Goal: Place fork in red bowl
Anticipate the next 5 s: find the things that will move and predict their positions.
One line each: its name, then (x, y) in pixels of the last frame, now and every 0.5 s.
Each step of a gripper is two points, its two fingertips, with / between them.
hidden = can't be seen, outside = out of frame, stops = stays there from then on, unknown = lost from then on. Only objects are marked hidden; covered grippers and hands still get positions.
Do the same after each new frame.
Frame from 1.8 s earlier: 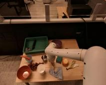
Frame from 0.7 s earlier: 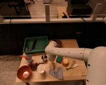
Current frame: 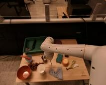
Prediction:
metal fork: (51, 62) (48, 62) (45, 62) (42, 62) (40, 62) (37, 62) (34, 62) (32, 62) (29, 64) (28, 63) (25, 63)
white cup: (41, 69) (40, 71) (39, 72) (39, 74) (38, 75) (37, 77) (36, 78) (35, 79) stops
robot's right gripper: (50, 60)/(49, 60) (48, 60)/(48, 60) (46, 59)/(45, 59) (43, 59)/(42, 60) (40, 60)/(39, 60) (37, 61)/(36, 61) (33, 62)/(32, 62) (30, 62)/(30, 62) (28, 63)/(28, 63) (27, 63)/(27, 64) (24, 62)/(23, 63)

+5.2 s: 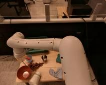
metal fork: (24, 63) (22, 64) (23, 66) (25, 69) (26, 71) (27, 72) (26, 68) stops
red bowl: (24, 73) (24, 73) (24, 73) (24, 73) (24, 73) (24, 73) (25, 69) stops
white egg: (26, 74) (26, 74) (26, 74) (26, 74) (26, 75) (26, 75) (26, 71) (27, 71) stops
bunch of dark red grapes: (35, 66) (35, 66) (35, 66) (35, 66) (35, 66) (35, 66) (37, 64) stops
robot's right gripper: (23, 62)/(22, 63) (20, 63)/(20, 63) (20, 64)/(20, 65) (25, 67)/(24, 67) (30, 67)/(22, 70) (31, 66)/(20, 71) (29, 66)/(18, 71) (27, 64)/(16, 71) stops

